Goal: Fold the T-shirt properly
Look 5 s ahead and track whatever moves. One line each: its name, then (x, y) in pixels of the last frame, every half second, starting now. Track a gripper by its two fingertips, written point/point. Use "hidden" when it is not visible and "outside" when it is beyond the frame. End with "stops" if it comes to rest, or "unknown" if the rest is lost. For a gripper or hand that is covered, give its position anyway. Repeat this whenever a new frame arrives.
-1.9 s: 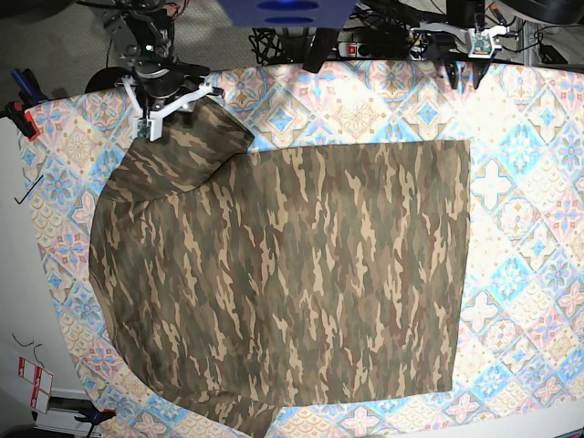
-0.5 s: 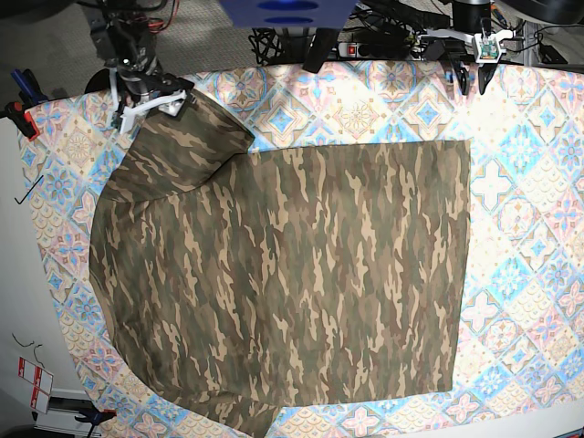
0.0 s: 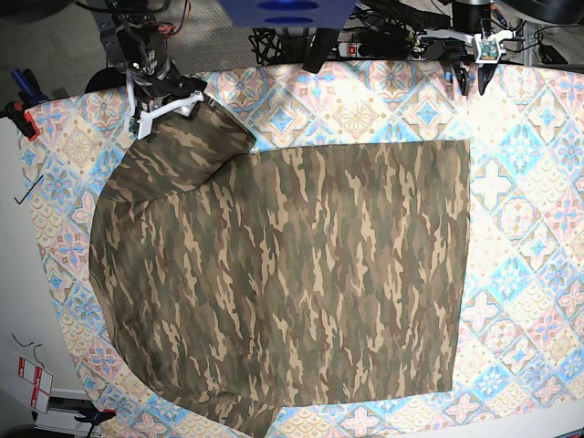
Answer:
camouflage T-shirt: (277, 270) (277, 270) (277, 270) (277, 270) (277, 270) (277, 270) (277, 270) (276, 269) (276, 274) (276, 283) (277, 294)
robot's left gripper: (475, 87)/(460, 88) (456, 103)/(435, 108) (473, 105)/(458, 115) (466, 129)/(454, 139) (464, 138)/(453, 148) (452, 145)/(440, 154) (442, 146)/(441, 147) (428, 141)/(427, 141) (446, 161)/(445, 161) (446, 181)/(445, 182) (458, 203)/(457, 204)
robot's right gripper: (199, 103)/(181, 95) (187, 96)/(186, 96) (186, 97)/(185, 96) (186, 96)/(185, 96) (186, 96)/(185, 96) (186, 96)/(185, 96) (186, 96)/(184, 96) (177, 110)/(176, 109) (189, 145)/(188, 145) (184, 213)/(183, 213) (167, 235)/(166, 234)

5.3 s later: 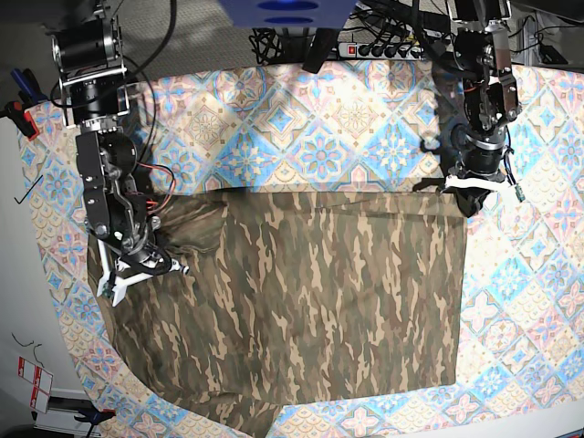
camouflage T-shirt: (277, 301) (278, 304) (278, 306) (278, 308) (278, 308) stops
robot's left gripper: (459, 208)/(458, 209) (462, 214)/(461, 215) (460, 218)/(458, 219) (459, 228)/(458, 229) (454, 228)/(452, 228) (454, 240)/(452, 240) (458, 257)/(457, 257) (464, 267)/(458, 270) (518, 261)/(502, 276) (501, 202)/(485, 216) (495, 195)/(479, 208)
robot's right gripper: (156, 249)/(155, 248) (148, 259)/(147, 259) (158, 279)/(157, 278) (159, 292)/(158, 292) (173, 295)/(172, 295) (179, 307)/(178, 307) (170, 311)/(169, 311) (176, 316)/(149, 322) (114, 306)/(73, 286) (104, 250)/(96, 215) (126, 245)/(124, 212)

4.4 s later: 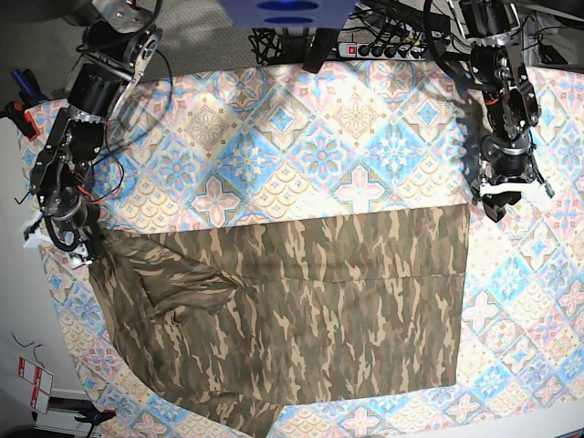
robot's left gripper: (500, 203)/(485, 217) (493, 196)/(477, 208) (494, 195)/(478, 207) (494, 194)/(478, 207) (461, 183)/(447, 197) (468, 187)/(458, 204) (469, 200)/(459, 217) (451, 216)/(441, 233) (474, 187)/(465, 205) (458, 210)/(448, 228) (446, 218)/(440, 228)
robot's right gripper: (103, 256)/(88, 219) (127, 243)/(124, 211) (125, 253)/(122, 219) (138, 261)/(135, 235) (143, 240)/(142, 235) (146, 236)/(146, 234) stops

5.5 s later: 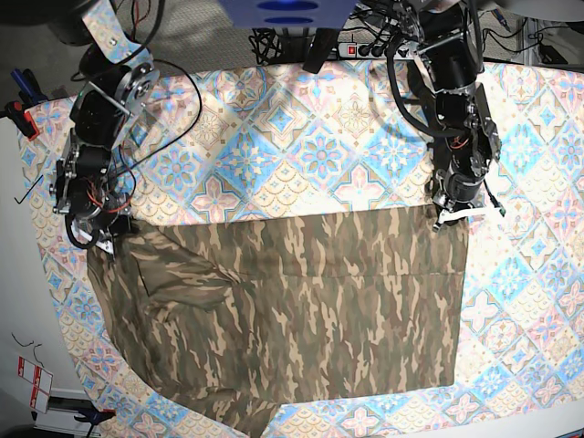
camouflage T-shirt: (280, 309) (284, 282) (288, 257) (289, 242) (290, 226) (290, 217) stops
robot's left gripper: (439, 217)/(439, 218) (450, 171)/(449, 172) (457, 133)/(456, 133) (456, 107)/(456, 108) (457, 100)/(456, 100) (463, 87)/(462, 88) (467, 86)/(461, 91) (471, 84)/(459, 95) (479, 81)/(457, 102) (510, 64)/(491, 89) (546, 70)/(528, 96)
robot's right gripper: (140, 229)/(140, 228) (125, 204)/(125, 202) (130, 163)/(129, 162) (128, 146)/(128, 144) (126, 129)/(126, 128) (127, 120)/(126, 119) (127, 121)/(126, 118) (126, 123)/(122, 112) (135, 133)/(127, 107) (94, 129)/(90, 98) (126, 222)/(110, 195)

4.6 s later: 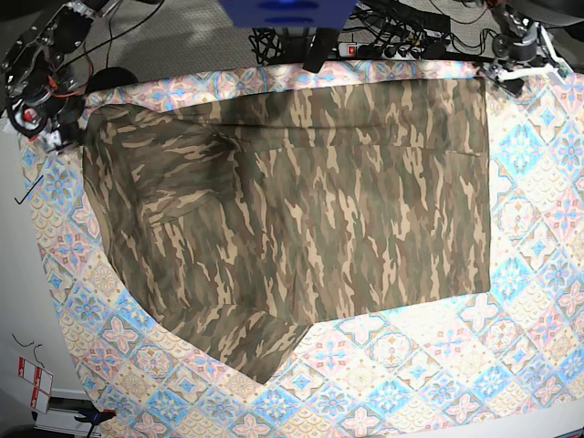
robot's left gripper: (525, 66)/(507, 91) (545, 70)/(527, 95) (544, 69)/(526, 95) (544, 72)/(526, 98) (544, 71)/(526, 97) (540, 69)/(522, 95) stops
robot's right gripper: (86, 142)/(81, 111) (139, 225)/(122, 198) (162, 204)/(134, 188) (167, 199)/(139, 185) (157, 196)/(150, 193) (162, 206)/(161, 206) (166, 231)/(166, 231) (170, 239)/(169, 239) (193, 230)/(192, 230) (209, 232)/(208, 233) (214, 236)/(213, 236)

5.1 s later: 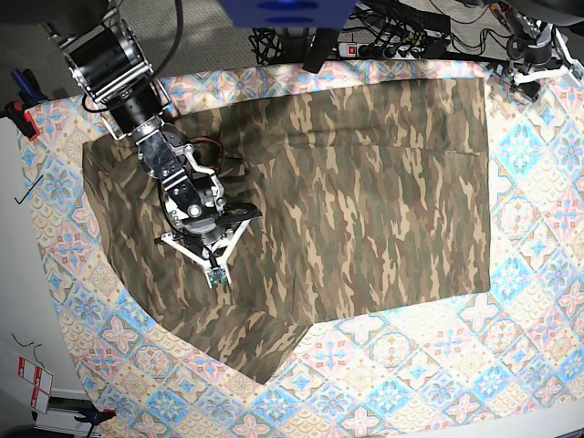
robot's left gripper: (540, 68)/(522, 94) (540, 68)/(522, 94) (570, 125)/(548, 149) (562, 159)/(538, 180) (561, 152)/(537, 174) (560, 144)/(536, 165) stops
robot's right gripper: (215, 238)/(212, 238) (243, 255)/(209, 266) (131, 276)/(92, 264) (126, 260)/(89, 251) (149, 271)/(111, 264) (146, 262)/(108, 254) (136, 258)/(125, 256) (137, 258)/(137, 258) (145, 261)/(145, 261) (141, 237)/(141, 237) (158, 208)/(142, 206)

